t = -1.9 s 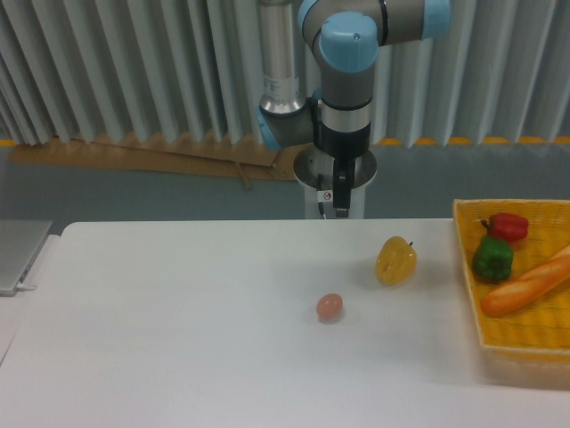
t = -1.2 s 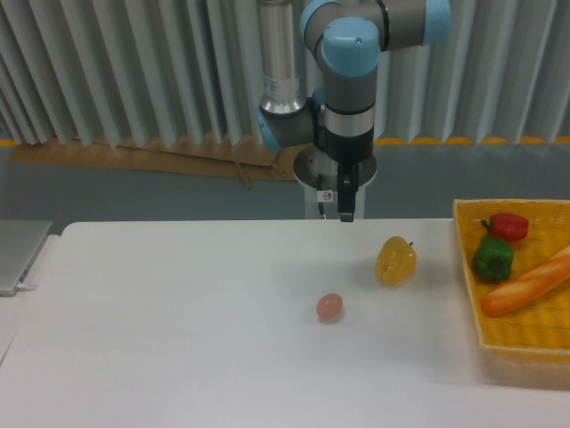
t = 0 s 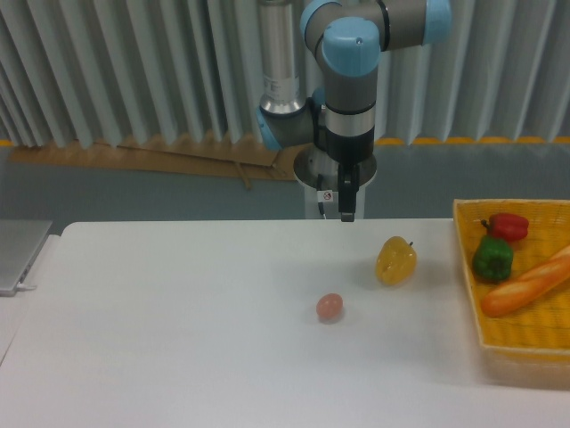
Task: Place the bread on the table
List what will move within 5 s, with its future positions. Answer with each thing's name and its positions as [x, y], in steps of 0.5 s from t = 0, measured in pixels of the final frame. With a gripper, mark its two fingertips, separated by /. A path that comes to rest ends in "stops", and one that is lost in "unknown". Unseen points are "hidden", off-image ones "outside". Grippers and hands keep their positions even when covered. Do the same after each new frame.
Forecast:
gripper: [347, 221]/[349, 187] [373, 223]/[370, 188] [432, 247]/[421, 212] [487, 256]/[479, 222] [534, 255]/[525, 220] [551, 271]/[532, 239] outside/[551, 241] outside/[555, 246] outside/[544, 260] [559, 294]/[532, 261] [549, 287]/[540, 274]

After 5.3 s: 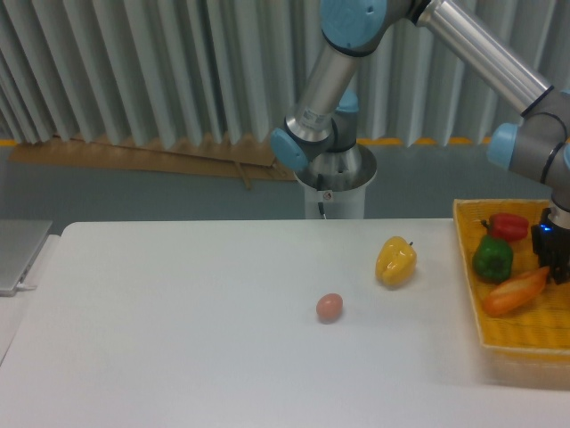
baguette bread: [541, 278] [534, 278] [525, 276] [510, 267] [490, 253] [469, 240] [416, 248] [364, 260] [339, 298] [344, 328] [353, 349]
gripper: [551, 283]/[543, 273] [545, 285]/[539, 276] [530, 281]/[524, 271] [537, 277]/[530, 267] [522, 262]/[515, 253] [473, 245]/[469, 239] [417, 247]/[412, 240] [366, 264]/[362, 257] [345, 303]/[340, 296] [350, 335]/[345, 327] [360, 358]/[355, 349]

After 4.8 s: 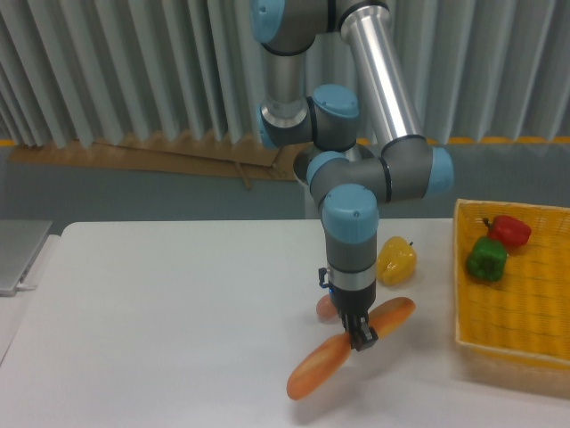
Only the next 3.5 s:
baguette bread: [350, 344] [356, 356] [359, 356] [357, 359] stops
gripper: [358, 348]/[353, 340] [363, 363]/[357, 354] [366, 362]/[360, 351] [378, 370]/[356, 333] [381, 366]/[359, 329] [385, 341]/[366, 305] [397, 325]/[380, 289] [375, 270]/[362, 233]

